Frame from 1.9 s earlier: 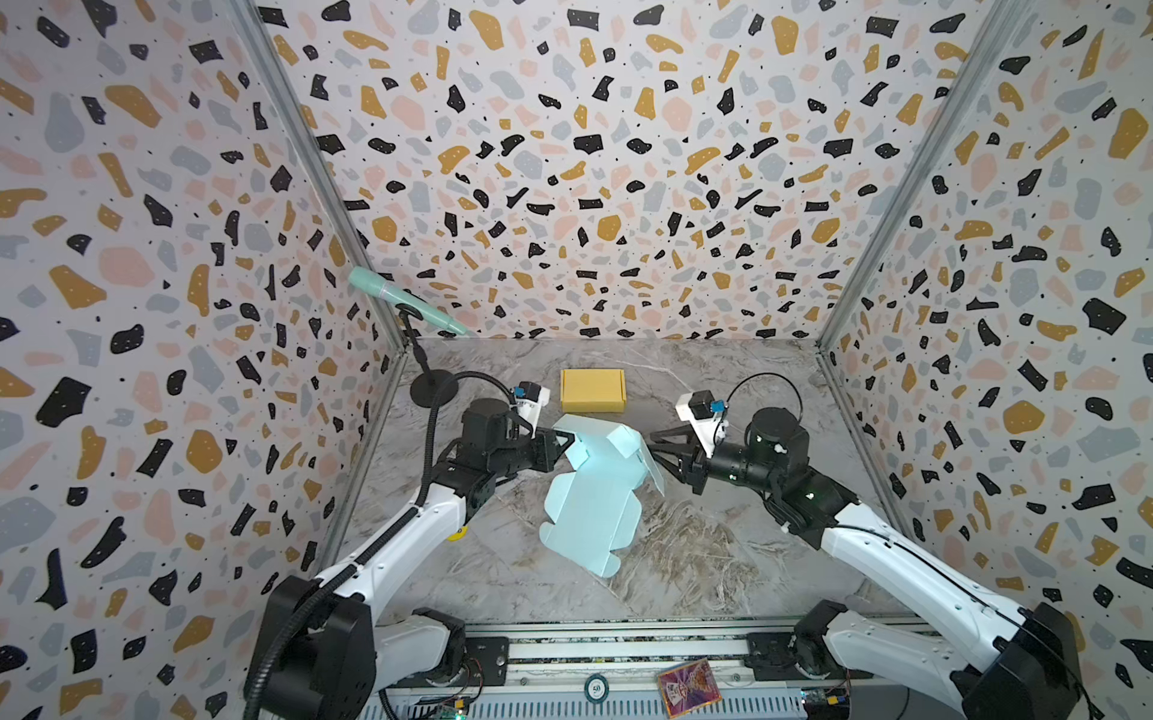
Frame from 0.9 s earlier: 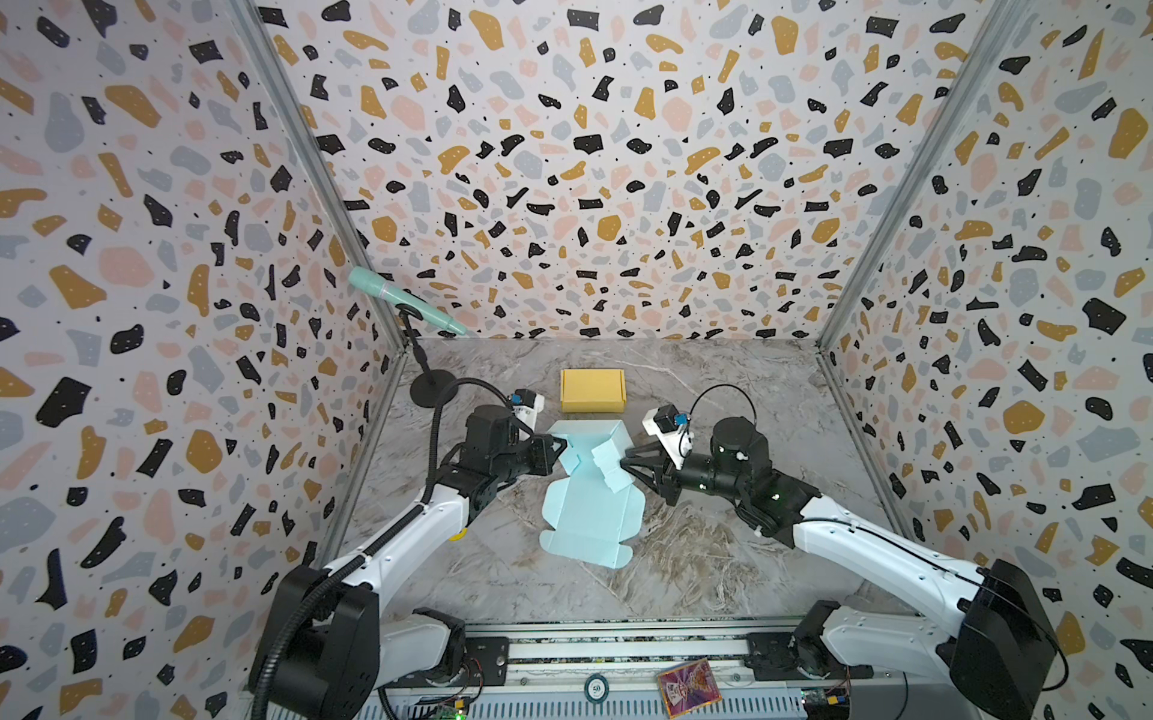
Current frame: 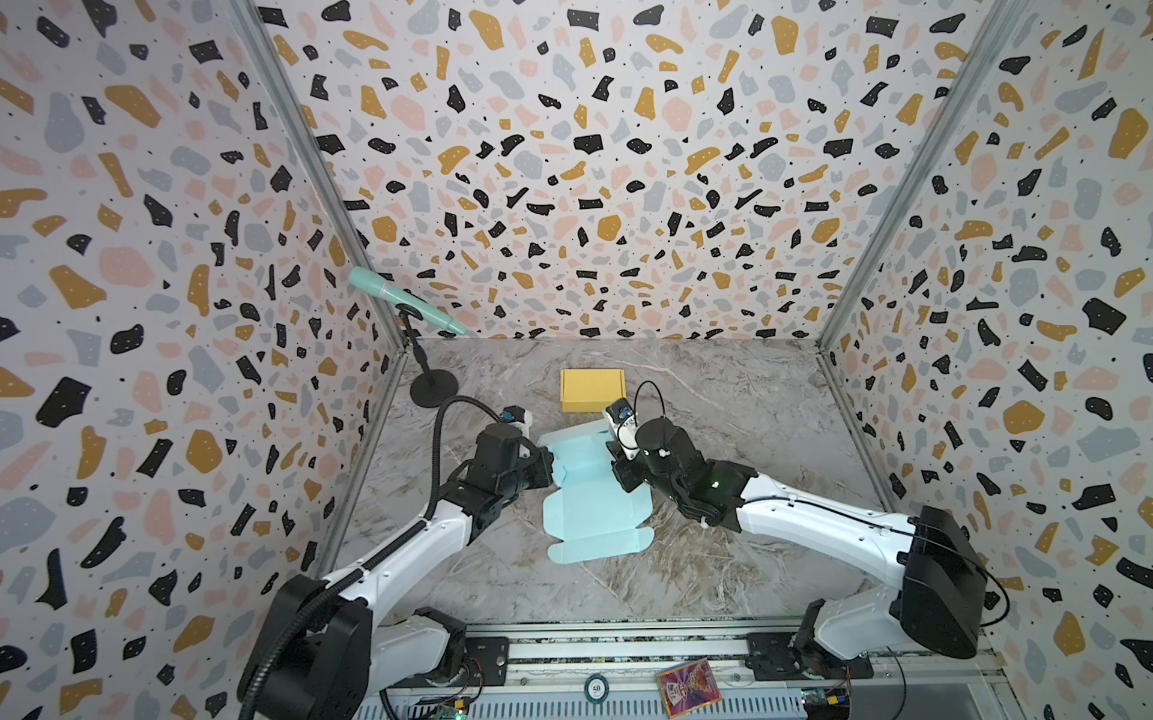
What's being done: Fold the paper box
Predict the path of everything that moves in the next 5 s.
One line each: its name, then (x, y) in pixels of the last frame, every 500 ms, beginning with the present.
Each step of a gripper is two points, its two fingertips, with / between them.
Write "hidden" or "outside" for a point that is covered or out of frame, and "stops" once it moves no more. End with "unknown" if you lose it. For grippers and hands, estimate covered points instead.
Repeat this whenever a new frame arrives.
light blue paper box: (596, 490) (601, 492) (606, 493) (611, 490) (613, 486) (614, 485) (617, 485) (621, 490) (627, 503) (634, 516) (635, 527)
left gripper: (553, 455)/(553, 464) (560, 458)/(560, 467) (565, 461)/(565, 470) (569, 461)/(569, 470) (573, 459)/(573, 468) (574, 458)/(574, 467) (579, 455)/(579, 464) (586, 454)/(586, 463) (598, 458)/(596, 467) (611, 462)/(606, 471) (618, 468)/(612, 477)
right gripper: (607, 443)/(609, 457) (606, 448)/(606, 462) (596, 448)/(592, 460) (593, 446)/(589, 459) (595, 443)/(591, 455) (597, 441)/(592, 454) (605, 444)/(600, 456) (620, 446)/(615, 461) (631, 446)/(629, 459) (642, 445)/(644, 458) (645, 448)/(649, 460)

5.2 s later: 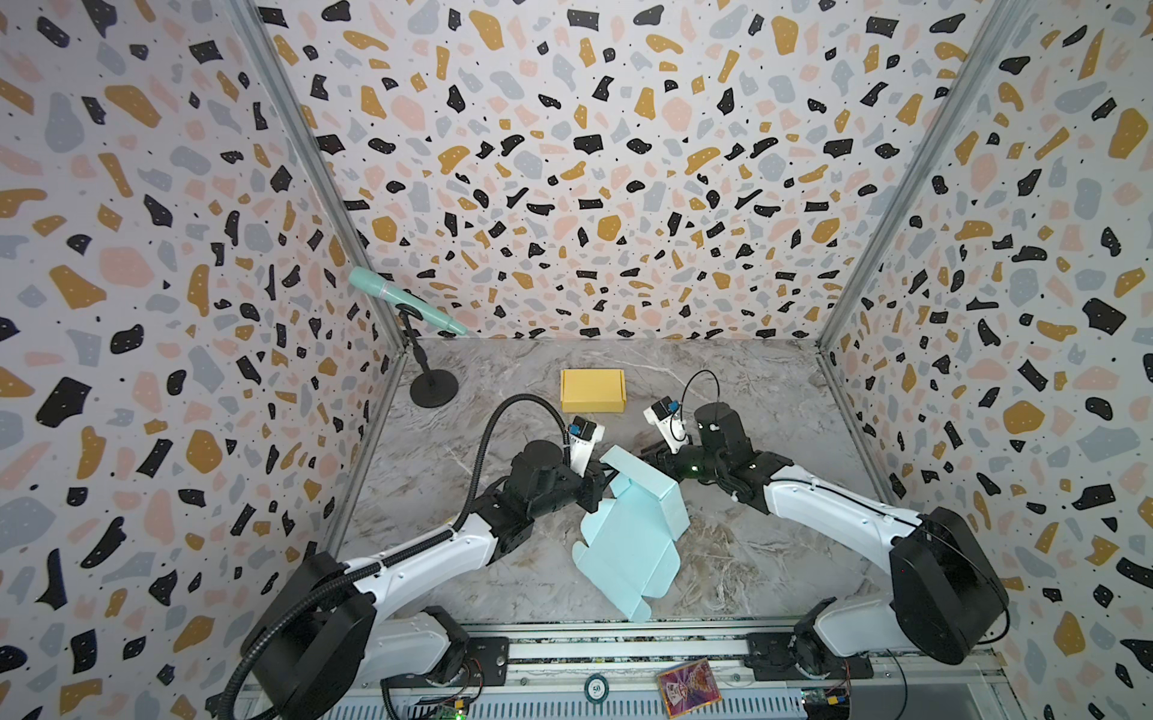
light blue paper box: (632, 531) (627, 535) (615, 544) (614, 545) (617, 541) (627, 530) (637, 519) (640, 513) stops
left gripper: (618, 472)/(611, 481) (611, 477)/(605, 488) (609, 492)/(603, 504) (606, 499)/(601, 511) (602, 503)/(598, 517) (602, 500)/(597, 518) (602, 497)/(596, 518) (602, 502)/(596, 520) (603, 509)/(596, 521) (601, 511)/(594, 520) (594, 507)/(588, 516)
right gripper: (641, 452)/(645, 463) (654, 439)/(681, 468) (632, 481)/(662, 502) (625, 503)/(652, 521) (627, 508)/(654, 524) (641, 496)/(669, 512) (655, 483)/(683, 499) (660, 481)/(689, 497) stops

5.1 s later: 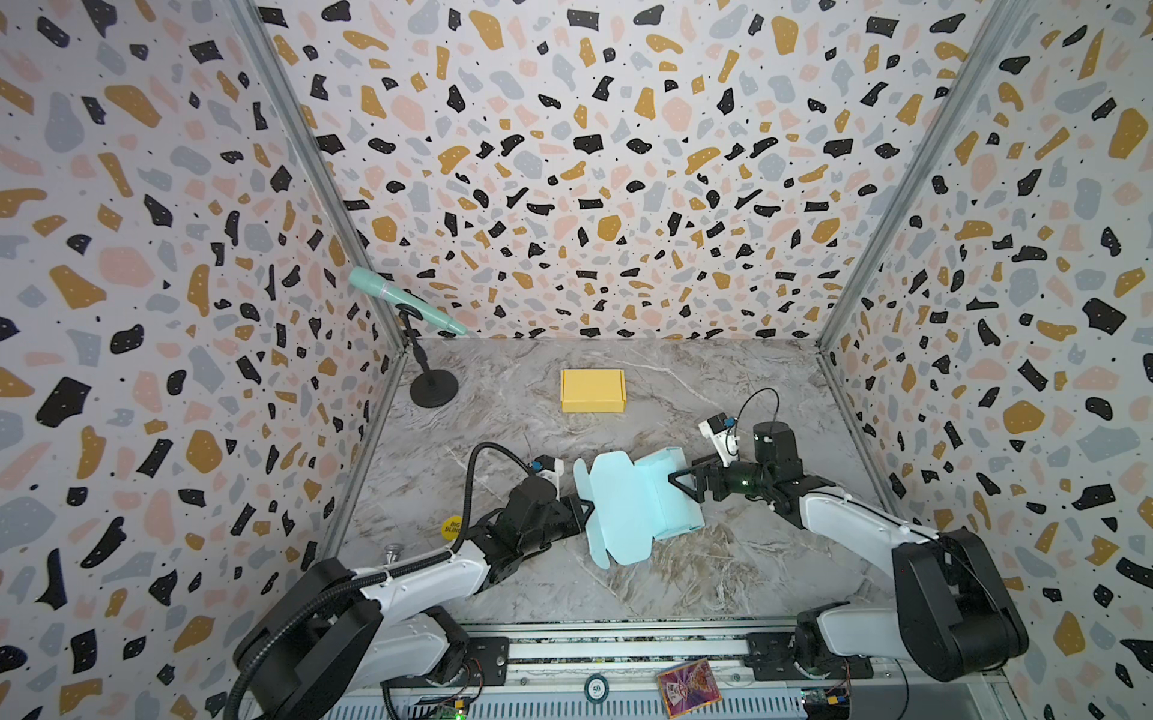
light blue paper box: (638, 506) (629, 494) (620, 492) (621, 494) (626, 500) (627, 503) (628, 494) stops
left gripper: (593, 506)/(587, 515) (588, 482)/(585, 491) (594, 469)/(589, 477) (614, 466)/(608, 474) (624, 466)/(617, 475) (627, 466)/(620, 475) (603, 468)/(597, 476) (588, 466)/(582, 474) (589, 461)/(583, 468) (598, 455)/(593, 463) (622, 451)/(615, 458)
right gripper: (668, 477)/(697, 500) (678, 463)/(707, 496) (673, 452)/(703, 489) (647, 463)/(683, 492) (641, 460)/(661, 474) (643, 457)/(654, 464) (657, 457)/(667, 464) (663, 457)/(674, 465) (661, 456)/(674, 467) (664, 459)/(680, 476) (676, 469)/(696, 497)

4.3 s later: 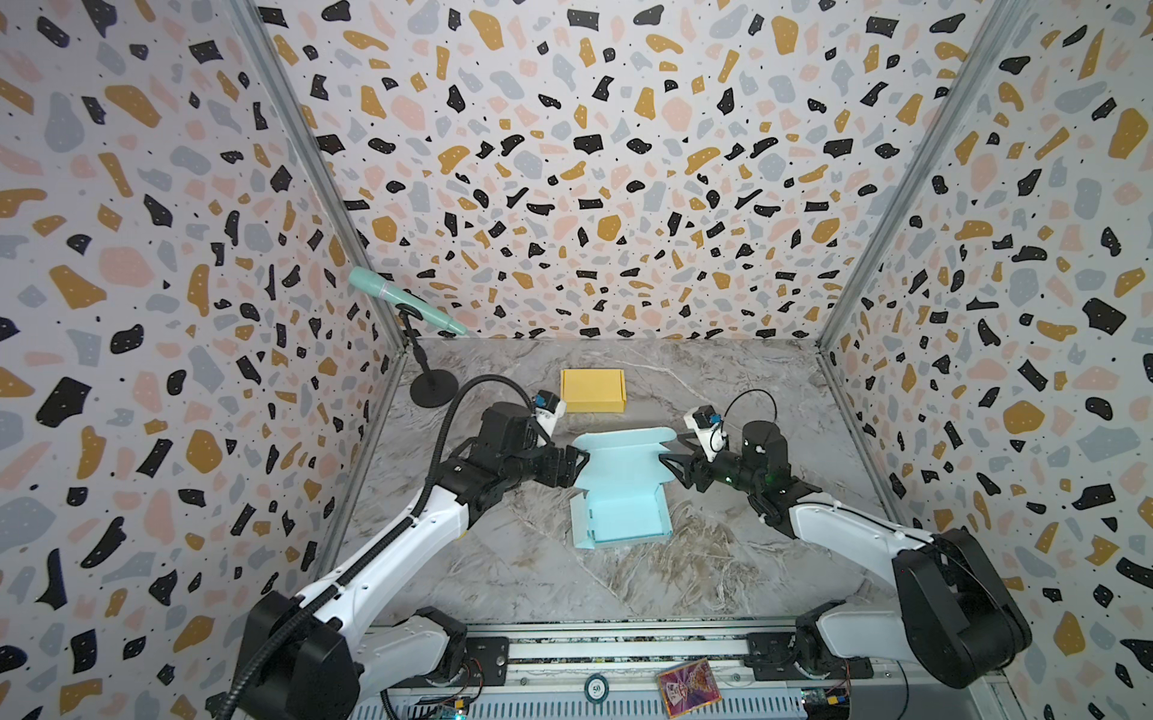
light blue paper box: (623, 486) (623, 489) (623, 491) (627, 490) (625, 475) (620, 463) (614, 461) (612, 463) (612, 469) (612, 476) (613, 480)
left gripper: (589, 457)/(584, 464) (613, 453)/(606, 460) (636, 448)/(629, 455) (632, 443)/(625, 450) (622, 436)/(614, 445) (593, 452)/(593, 463) (589, 457)/(589, 468) (589, 459)/(589, 470) (584, 454)/(583, 466) (579, 449)/(577, 462) (575, 430)/(570, 453)
right gripper: (659, 455)/(674, 468) (671, 465)/(690, 489) (683, 475)/(706, 509) (683, 475)/(706, 509) (688, 473)/(710, 508) (679, 482)/(697, 509) (641, 464)/(658, 486) (634, 461)/(649, 484) (632, 463)/(645, 487) stops

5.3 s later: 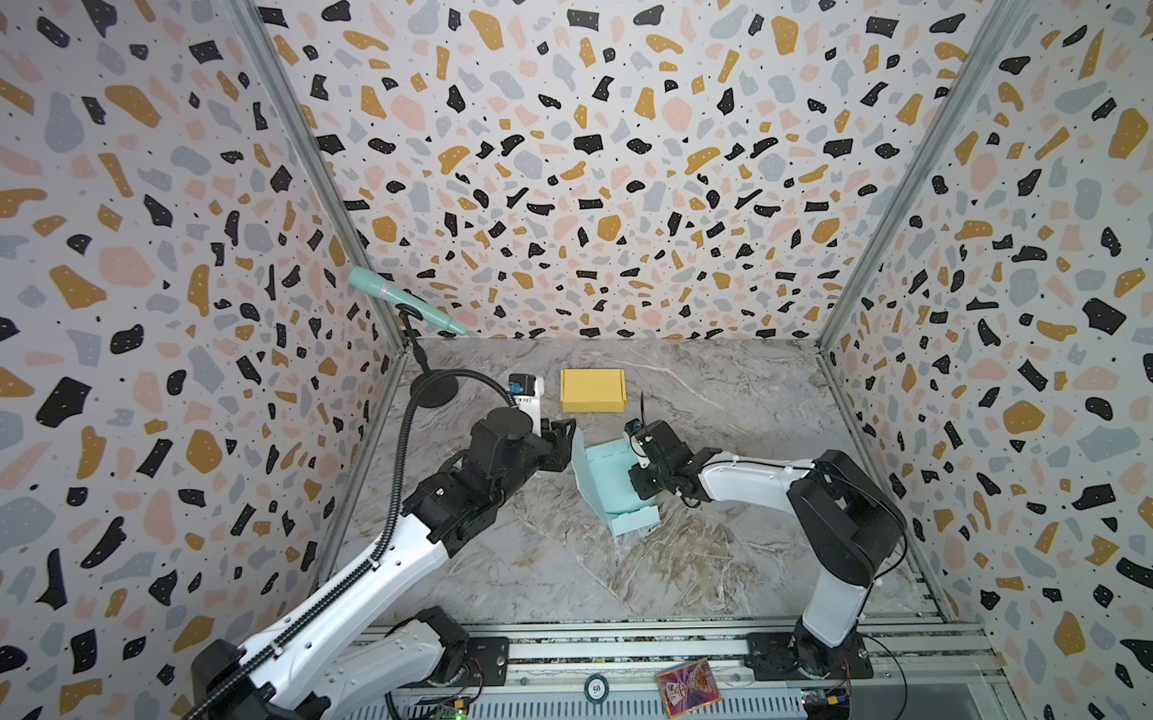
light blue paper box: (614, 481) (620, 484) (608, 495) (597, 505) (594, 510) (593, 511) (596, 510) (603, 508) stops
left gripper: (576, 421)/(569, 446) (576, 416)/(569, 441) (583, 444)/(575, 462) (589, 465)/(582, 477) (595, 457)/(589, 470) (598, 453)/(592, 467) (597, 456)/(592, 469) (591, 458)/(586, 472) stops
right gripper: (631, 470)/(641, 495) (631, 473)/(643, 499) (631, 477)/(643, 499) (630, 482)/(643, 499) (627, 485)/(641, 501) (627, 486)/(641, 502) (630, 475)/(648, 500) (669, 468)/(689, 506) (682, 493)/(707, 527) (667, 490)/(681, 505) (648, 476)/(661, 491)

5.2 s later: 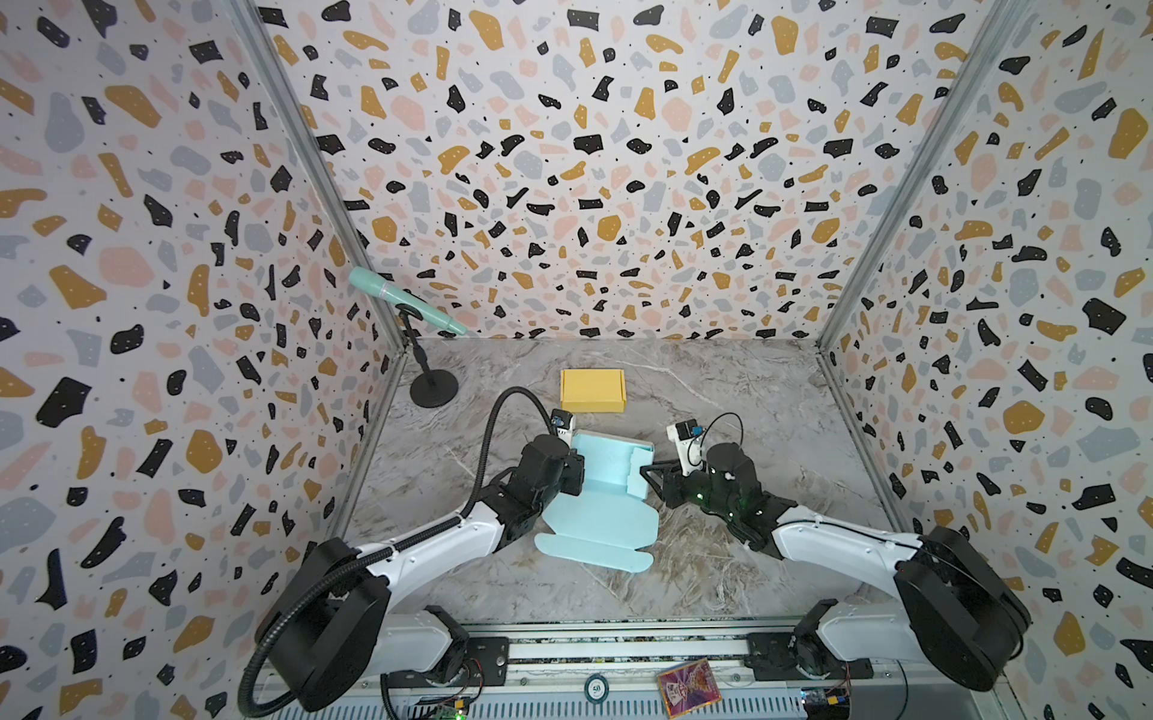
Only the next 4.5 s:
light blue paper box: (602, 502) (603, 506) (616, 511) (622, 513) (627, 515) (628, 515) (630, 516) (629, 522) (634, 531) (636, 540)
left gripper: (584, 459)/(580, 473) (587, 466)/(582, 479) (596, 486)/(587, 491) (599, 491)/(590, 495) (602, 495)/(593, 499) (602, 495)/(593, 499) (604, 495)/(595, 499) (607, 495)/(598, 500) (626, 487)/(617, 498) (636, 491)/(626, 503)
right gripper: (640, 470)/(654, 488) (634, 472)/(643, 493) (641, 475)/(647, 497) (640, 476)/(647, 498) (640, 477)/(647, 499) (640, 477)/(647, 499) (641, 476)/(649, 501) (641, 473)/(650, 506) (670, 455)/(679, 490) (683, 459)/(694, 494)

